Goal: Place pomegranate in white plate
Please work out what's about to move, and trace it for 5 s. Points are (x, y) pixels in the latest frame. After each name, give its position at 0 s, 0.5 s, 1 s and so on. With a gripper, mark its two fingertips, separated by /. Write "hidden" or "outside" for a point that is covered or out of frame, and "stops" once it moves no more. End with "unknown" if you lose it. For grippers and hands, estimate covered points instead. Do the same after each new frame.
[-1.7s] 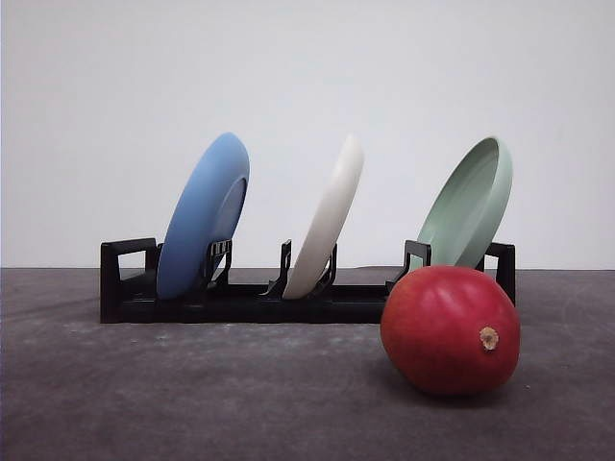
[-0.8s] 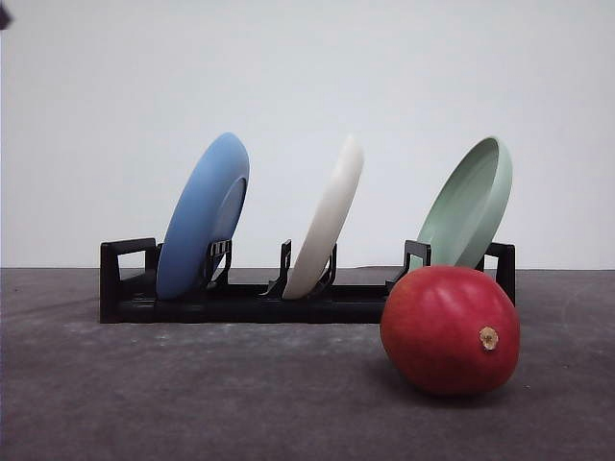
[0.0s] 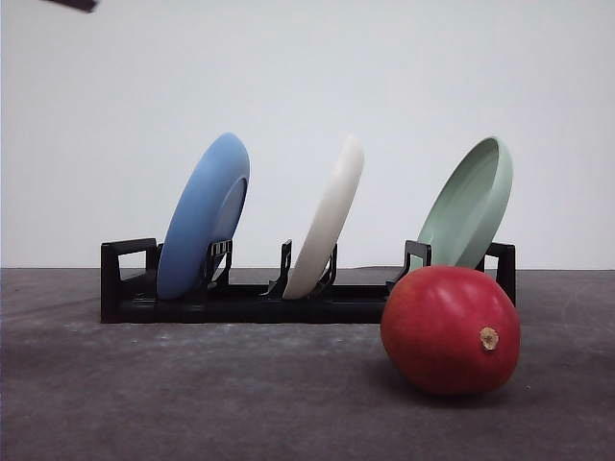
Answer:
white plate: (326, 218) (326, 218) (326, 218) (326, 218) (324, 215) (320, 181) (310, 139) (254, 92) (169, 124) (197, 221) (200, 292)
robot's left gripper: (107, 5)/outside (260, 53)/(286, 42) (331, 168)/(364, 170) (353, 209)/(373, 212) (363, 210)/(364, 210) (356, 153)/(357, 153) (348, 100)/(350, 99) outside outside (304, 136)/(304, 136) (313, 290)/(313, 291)

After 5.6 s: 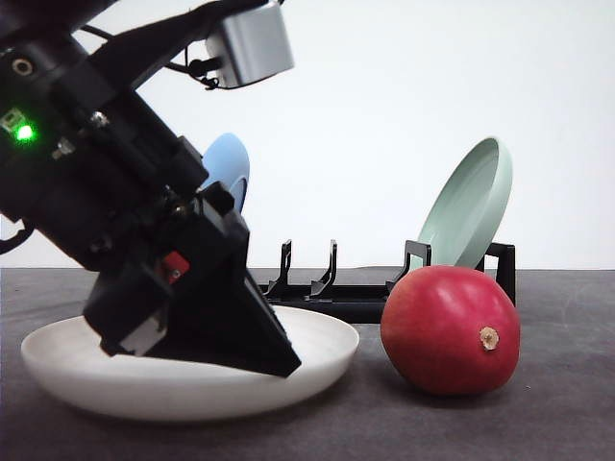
red pomegranate: (450, 330) (450, 330) (450, 330) (450, 330) (450, 330) (450, 330) (464, 333) (383, 252) (298, 257) (226, 305) (218, 313)
robot's left gripper: (286, 337)/(293, 357) (254, 276)/(274, 276) (58, 184)/(91, 165) outside/(17, 145) outside/(32, 131) outside/(31, 131) outside/(31, 131) outside/(31, 131) outside/(32, 131) (4, 135)/(40, 121) (4, 135)/(41, 121)
robot's right gripper: outside outside outside (589, 75)/outside (472, 201)/(546, 225) (381, 287)/(463, 306) (393, 346)/(469, 360) (330, 235)/(397, 257) (172, 261)/(242, 281) (147, 313)/(232, 327) (146, 207)/(229, 235)

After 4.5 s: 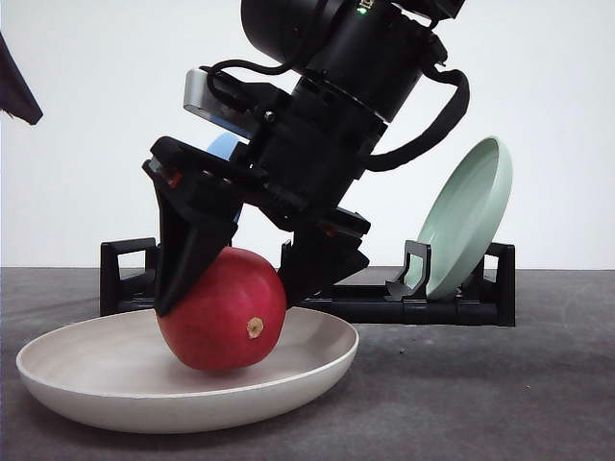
robot's left gripper: (4, 135)/(40, 121) (4, 135)/(41, 121) (3, 135)/(40, 121) (3, 136)/(40, 121) (20, 130)/(21, 129) (21, 128)/(22, 128) outside outside stops
robot's right gripper: (147, 313)/(232, 327) (146, 207)/(229, 235) (316, 169)/(373, 198) (481, 167)/(537, 191) (522, 186)/(524, 187) (522, 186)/(524, 187) (522, 186)/(524, 187) (522, 186)/(524, 187) (522, 186)/(524, 187) (545, 178)/(547, 179) outside

